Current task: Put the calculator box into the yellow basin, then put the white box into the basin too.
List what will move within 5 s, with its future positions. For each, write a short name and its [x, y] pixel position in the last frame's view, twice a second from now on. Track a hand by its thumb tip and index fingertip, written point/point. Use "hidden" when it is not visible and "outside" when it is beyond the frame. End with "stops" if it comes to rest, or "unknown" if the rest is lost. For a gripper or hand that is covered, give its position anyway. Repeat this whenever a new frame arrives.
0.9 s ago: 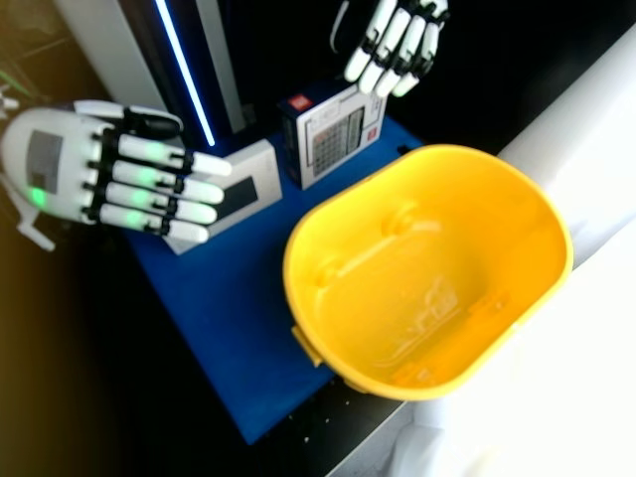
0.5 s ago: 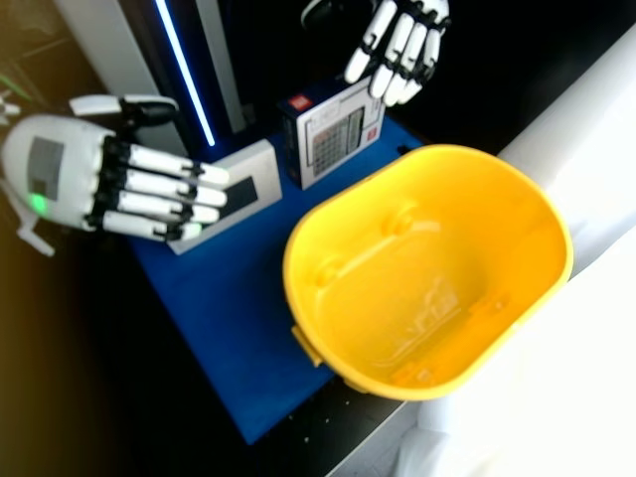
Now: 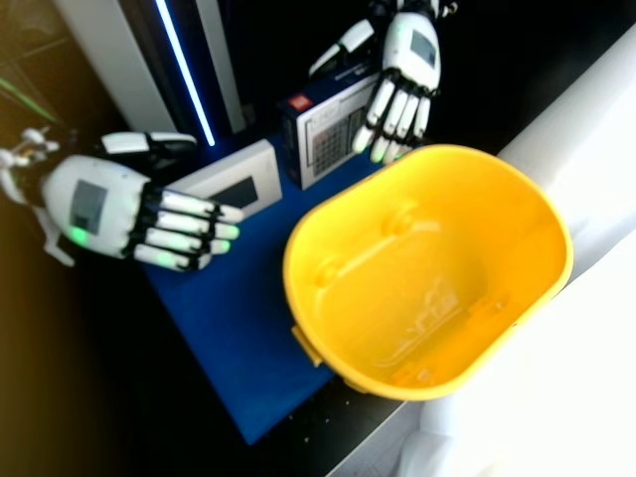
calculator box: [334, 129] [340, 119] [361, 81] [391, 50] [420, 123] [449, 196] [464, 218] [449, 281] stops
white box: [216, 197] [221, 181] [229, 155] [240, 129] [246, 128] [252, 127] [253, 123] [253, 123] [263, 91] [273, 75] [295, 69]
left robot hand: [196, 142]/[242, 215] [192, 160]/[236, 195] [192, 151]/[237, 167] [195, 129]/[244, 141] [203, 128]/[252, 140] [211, 127]/[260, 139] [212, 124]/[262, 136] [212, 124]/[262, 136] [214, 87]/[266, 98] [225, 58]/[278, 59] [248, 45]/[307, 40]
right robot hand: [310, 75]/[357, 150] [339, 70]/[357, 127] [371, 39]/[387, 69] [403, 12]/[431, 21] [433, 70]/[461, 106] [462, 129]/[491, 191] [468, 144]/[537, 232] [450, 177]/[558, 238] [498, 98]/[630, 129] [550, 98]/[633, 107] [590, 100]/[634, 92]

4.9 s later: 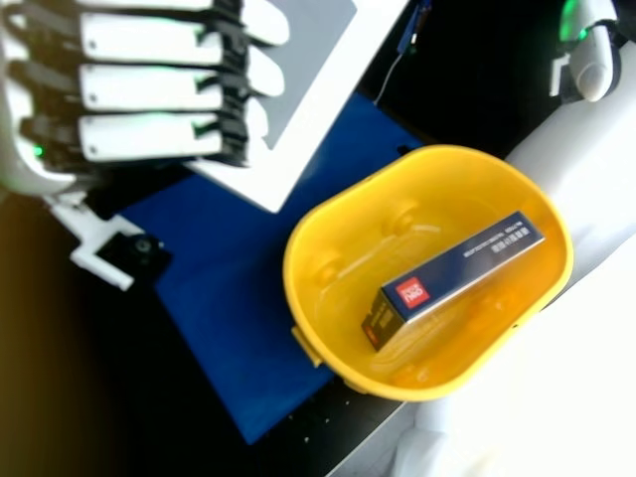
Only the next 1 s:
white box: [281, 62] [351, 98] [421, 134]
left robot hand: [234, 35]/[288, 28] [304, 87]/[384, 88] [374, 138]/[480, 149]
right robot hand: [591, 98]/[634, 89] [586, 108]/[634, 104] [581, 118]/[634, 118]

